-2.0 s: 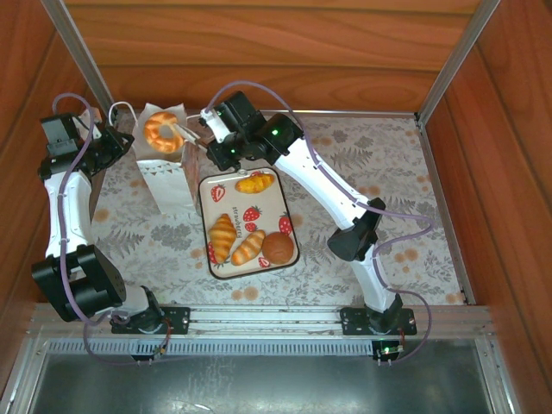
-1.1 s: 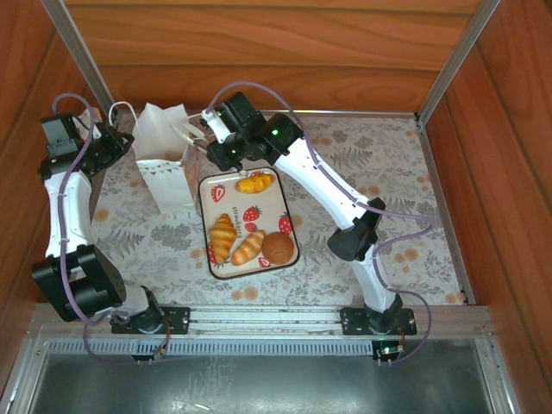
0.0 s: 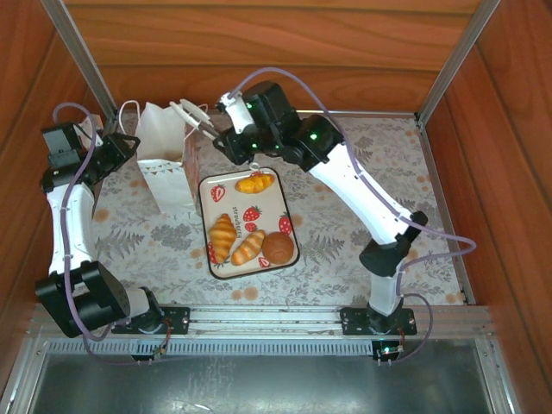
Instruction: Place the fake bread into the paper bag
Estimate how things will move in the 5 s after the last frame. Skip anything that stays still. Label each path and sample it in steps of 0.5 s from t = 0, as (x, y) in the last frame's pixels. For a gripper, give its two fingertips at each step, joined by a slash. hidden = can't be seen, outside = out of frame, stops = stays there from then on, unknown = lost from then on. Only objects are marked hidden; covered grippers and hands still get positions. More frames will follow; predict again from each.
large croissant: (223, 237) (223, 237) (223, 237) (223, 237) (223, 237) (223, 237) (223, 237) (223, 237) (223, 237) (224, 233) (228, 212)
robot's left gripper: (130, 147)/(138, 139) (125, 154)/(141, 141) (132, 175)/(148, 161) (138, 191)/(154, 177) (139, 193)/(154, 179) (138, 194)/(154, 179) (139, 194)/(154, 180) (139, 194)/(154, 180) (139, 194)/(154, 180) (139, 194)/(153, 180) (119, 166)/(137, 154)
robot's right gripper: (215, 144)/(225, 138) (253, 165)/(263, 158) (292, 197)/(303, 191) (281, 225)/(292, 221) (263, 236)/(275, 232) (252, 239)/(268, 235) (247, 242)/(264, 237) (246, 241)/(262, 235) (244, 241)/(259, 235) (248, 238)/(258, 233) (255, 227)/(266, 221)

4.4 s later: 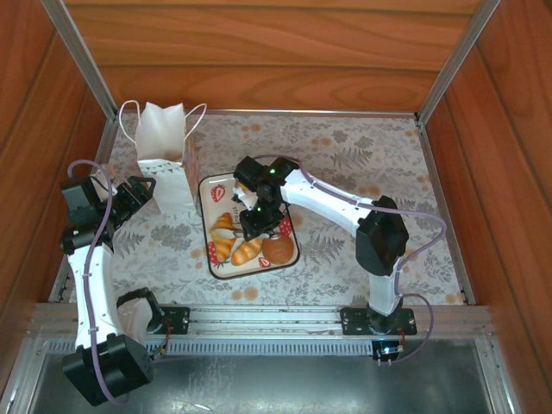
large croissant: (223, 236) (227, 218) (230, 189) (204, 151) (178, 114) (164, 113) (167, 127) (174, 132) (174, 141) (172, 153) (172, 160)
robot's left gripper: (139, 194)/(153, 180) (125, 175)/(142, 162) (109, 142)/(128, 131) (123, 145)/(138, 137) (131, 137)/(139, 133) (135, 133)/(138, 131) (138, 131)/(138, 131) (139, 131)/(139, 131) (140, 131)/(140, 131) (140, 131)/(141, 131) (131, 130)/(146, 124)
robot's right gripper: (247, 240)/(257, 235) (254, 228)/(264, 223) (263, 210)/(274, 204) (261, 171)/(273, 163) (222, 142)/(232, 133) (206, 142)/(215, 133) (207, 153)/(216, 143) (213, 159)/(222, 146) (211, 160)/(224, 142) (213, 148)/(227, 131) (235, 147)/(251, 130)

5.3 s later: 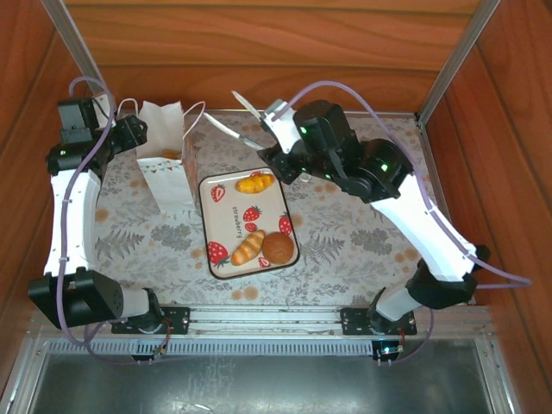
round brown bun: (278, 248) (278, 248) (278, 248) (278, 248) (277, 247) (277, 246) (277, 244) (278, 239) (273, 214) (249, 172) (202, 140)
robot's left gripper: (124, 132)/(145, 125) (129, 155)/(151, 147) (134, 177)/(155, 168) (133, 178)/(154, 168) (133, 178)/(154, 168) (133, 178)/(154, 168) (133, 178)/(154, 168) (132, 178)/(154, 168) (116, 158)/(140, 148) (107, 131)/(130, 122) (118, 115)/(129, 112)
robot's right gripper: (260, 153)/(277, 138) (292, 202)/(309, 190) (299, 245)/(316, 236) (294, 259)/(313, 248) (293, 265)/(312, 253) (291, 266)/(310, 254) (290, 265)/(308, 253) (291, 264)/(307, 253) (293, 241)/(308, 231) (280, 205)/(295, 192) (246, 174)/(261, 158)

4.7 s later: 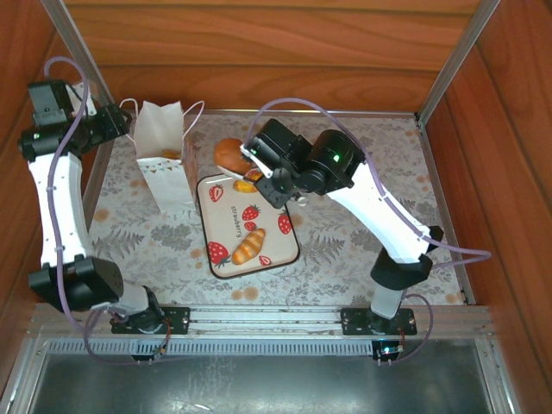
round brown bun: (234, 157) (180, 129) (164, 130) (159, 137) (168, 147) (178, 152) stops
robot's left gripper: (111, 124)/(130, 117) (119, 110)/(123, 109) (120, 111)/(121, 111) (122, 110)/(123, 110) (122, 110)/(122, 110) (121, 109)/(127, 108) (108, 112)/(128, 109) (107, 148)/(131, 139) (124, 189)/(147, 179) stops
robot's right gripper: (265, 190)/(280, 176) (228, 166)/(241, 149) (199, 156)/(209, 140) (198, 160)/(207, 143) (197, 162)/(208, 140) (200, 153)/(212, 132) (230, 157)/(247, 138) (269, 203)/(288, 192) (273, 250)/(292, 245) (265, 258)/(284, 254) (257, 258)/(275, 255)

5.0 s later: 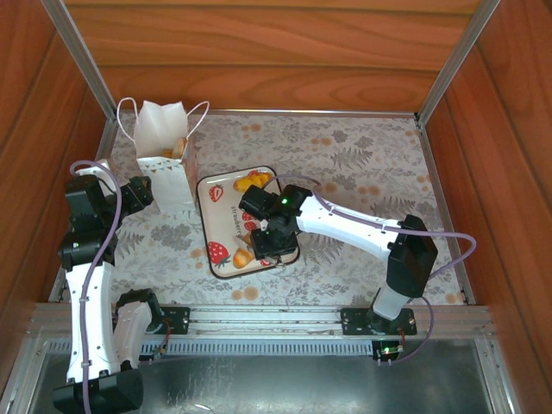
striped oblong bread roll: (248, 248) (246, 234) (244, 220) (218, 189) (177, 145) (160, 123) (160, 124) (160, 136) (161, 153) stops
robot's left gripper: (125, 187)/(148, 178) (125, 187)/(149, 178) (113, 173)/(141, 164) (107, 152)/(132, 140) (111, 141)/(127, 130) (116, 121)/(125, 114) (121, 117)/(124, 114) (121, 116)/(124, 114) (121, 116)/(124, 114) (120, 117)/(126, 113) (109, 123)/(128, 108)
robot's right gripper: (257, 258)/(275, 255) (258, 255)/(270, 253) (264, 244)/(274, 241) (257, 204)/(267, 199) (218, 163)/(227, 156) (199, 145)/(206, 138) (193, 144)/(200, 137) (192, 158)/(203, 146) (192, 158)/(204, 146) (191, 153)/(203, 141) (198, 143)/(212, 131)

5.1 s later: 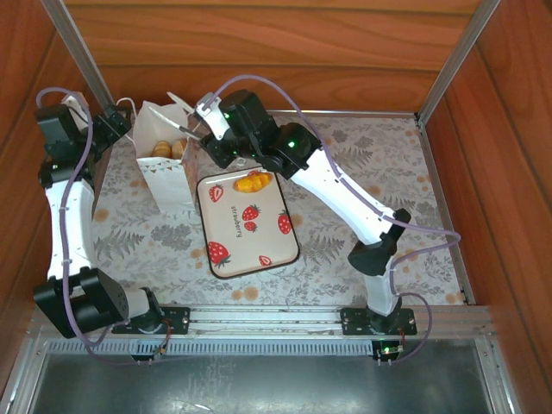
robot's left gripper: (107, 126)/(127, 109) (106, 144)/(129, 126) (109, 154)/(132, 136) (115, 163)/(138, 146) (118, 170)/(141, 153) (119, 170)/(141, 153) (120, 170)/(143, 154) (120, 170)/(143, 155) (120, 171)/(143, 155) (117, 170)/(140, 154) (106, 152)/(129, 134)
robot's right gripper: (201, 142)/(214, 130) (229, 139)/(243, 126) (279, 147)/(295, 136) (314, 176)/(329, 169) (304, 196)/(317, 188) (299, 205)/(305, 191) (290, 191)/(293, 174) (285, 191)/(287, 174) (287, 191)/(288, 179) (289, 184)/(291, 174) (300, 195)/(303, 186)

